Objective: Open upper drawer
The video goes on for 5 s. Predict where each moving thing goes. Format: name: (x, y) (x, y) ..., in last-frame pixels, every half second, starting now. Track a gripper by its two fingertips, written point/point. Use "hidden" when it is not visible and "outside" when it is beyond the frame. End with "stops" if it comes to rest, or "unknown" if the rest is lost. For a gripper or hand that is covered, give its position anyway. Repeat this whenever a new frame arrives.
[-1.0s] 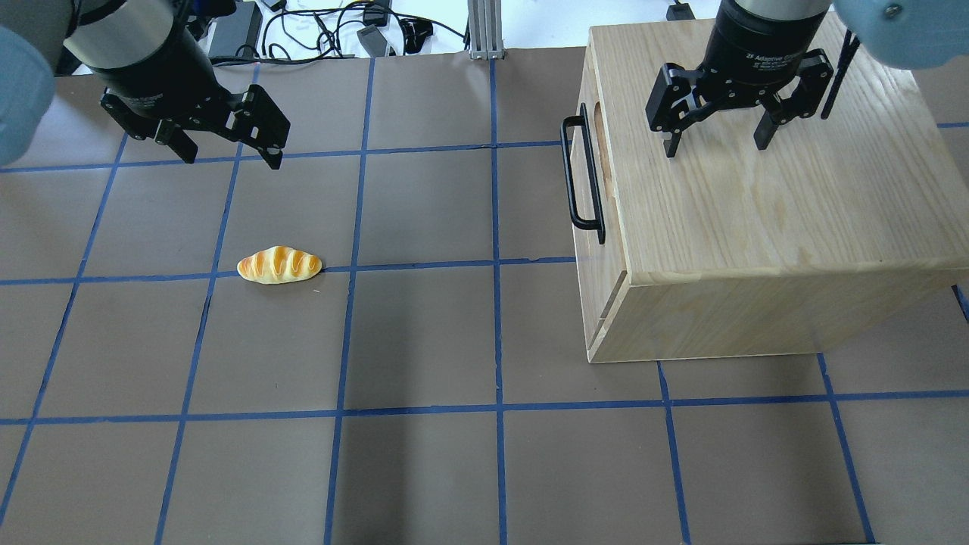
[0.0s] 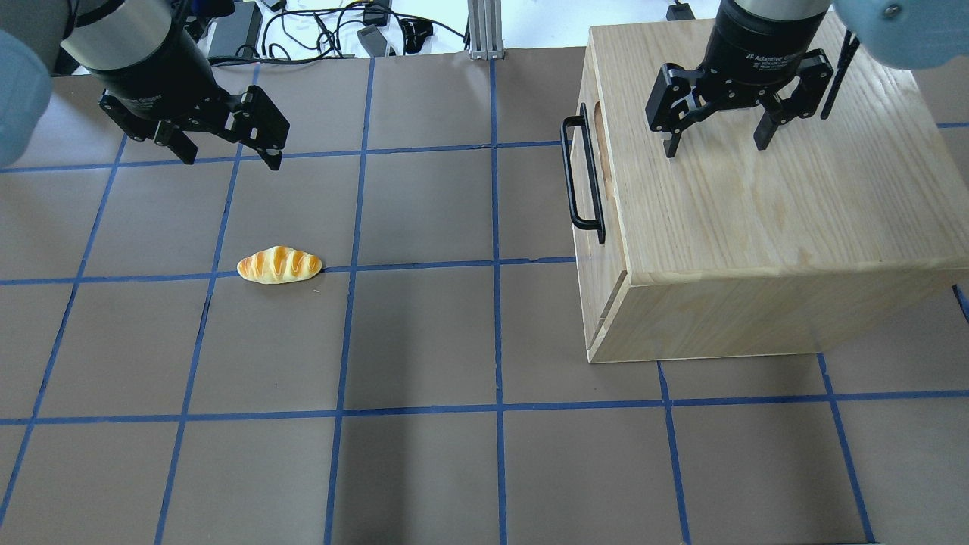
wooden drawer with black handle: (721, 180) (721, 180) (721, 180) (721, 180) (721, 180) (721, 180) (721, 180) (721, 180) (713, 180) (701, 180) (677, 182)
robot's left gripper: (197, 158)/(275, 163) (199, 160)/(277, 165) (246, 158)/(319, 149) (362, 153)/(426, 136) (472, 170)/(533, 148) (510, 183)/(571, 158) (517, 192)/(578, 167) (517, 197)/(578, 174) (509, 194)/(570, 176) (494, 191)/(556, 177) (471, 188)/(533, 175)

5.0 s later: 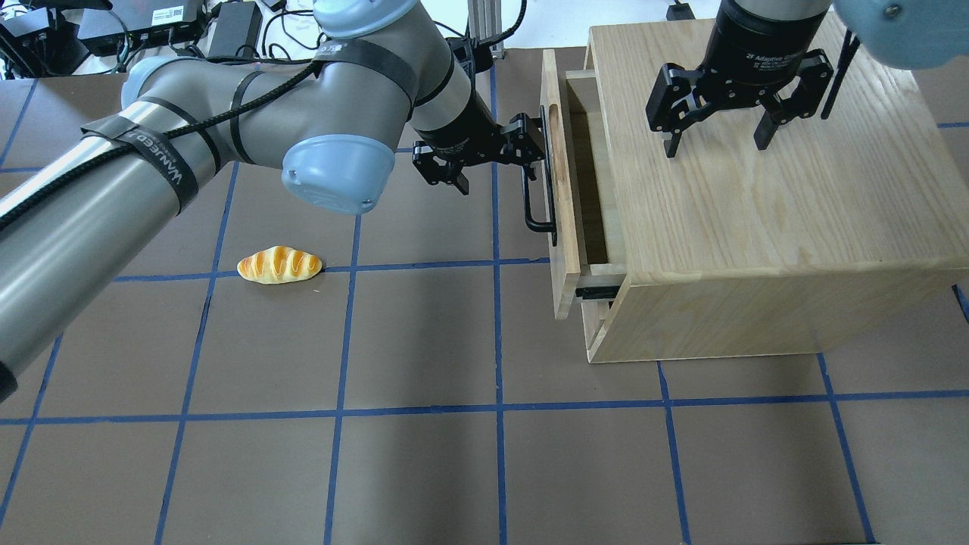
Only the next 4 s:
wooden drawer with black handle: (675, 182) (643, 183) (610, 184) (601, 185) stops
robot's left gripper: (469, 188)/(530, 175) (439, 187)/(499, 172) (402, 190)/(463, 175) (390, 192)/(450, 177) (375, 191)/(436, 176) (273, 184)/(339, 175) (199, 169)/(276, 166) (189, 163)/(269, 161) (185, 160)/(267, 160)

